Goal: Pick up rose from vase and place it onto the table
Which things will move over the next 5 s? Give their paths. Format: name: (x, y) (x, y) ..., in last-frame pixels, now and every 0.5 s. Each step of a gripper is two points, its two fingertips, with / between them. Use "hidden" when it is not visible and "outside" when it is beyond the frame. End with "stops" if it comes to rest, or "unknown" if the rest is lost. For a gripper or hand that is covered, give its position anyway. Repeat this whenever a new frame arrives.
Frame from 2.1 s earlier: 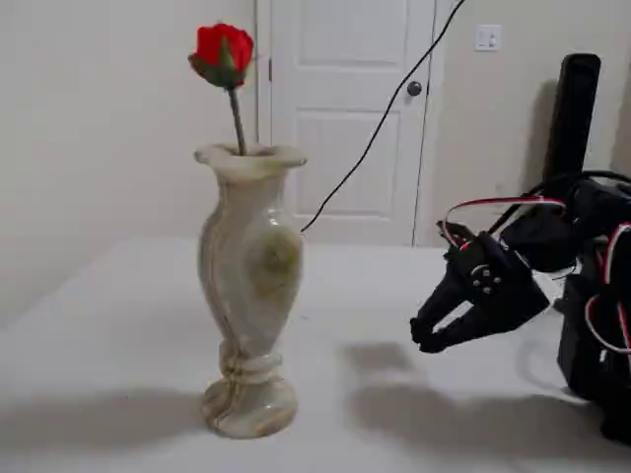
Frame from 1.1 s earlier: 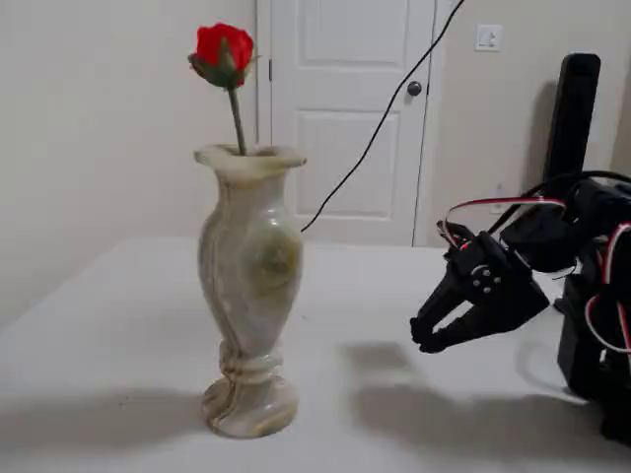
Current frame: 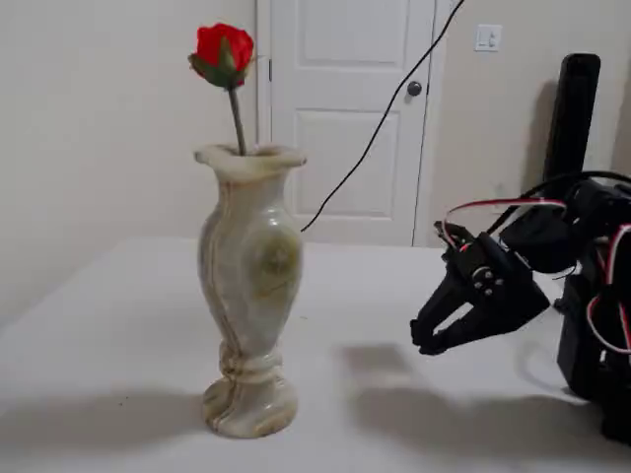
red rose with green stem: (238, 130) (238, 130) (238, 130) (238, 130) (239, 125) (247, 80) hidden (376, 102) (384, 157) (398, 248) (387, 286)
black robot gripper: (415, 338)/(423, 350) (422, 279)/(428, 290) (396, 138)/(394, 140) (303, 79)/(296, 71) (237, 93)/(229, 86) (226, 45)/(224, 41) outside (349, 71)/(353, 69) (352, 127)/(357, 127) (357, 221)/(363, 224) (341, 256)/(337, 279)

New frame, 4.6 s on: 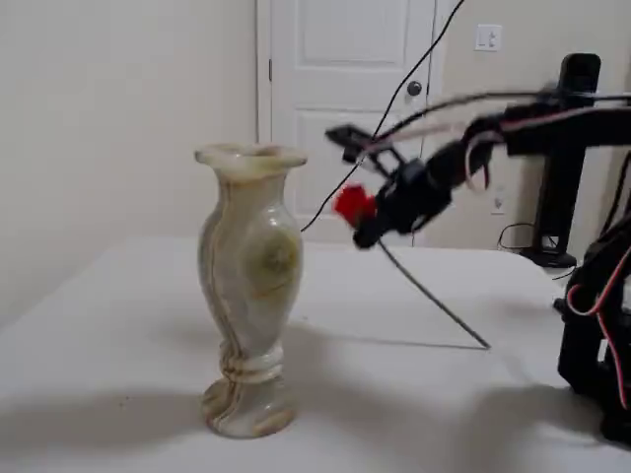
red rose with green stem: (400, 266) (384, 291) (367, 316) stops
black robot gripper: (358, 239)/(364, 243) (336, 260)/(330, 288) (314, 281)/(297, 332) (318, 214)/(303, 234) (385, 156)/(384, 165) (413, 279)/(417, 290) (430, 352)/(436, 365) stops

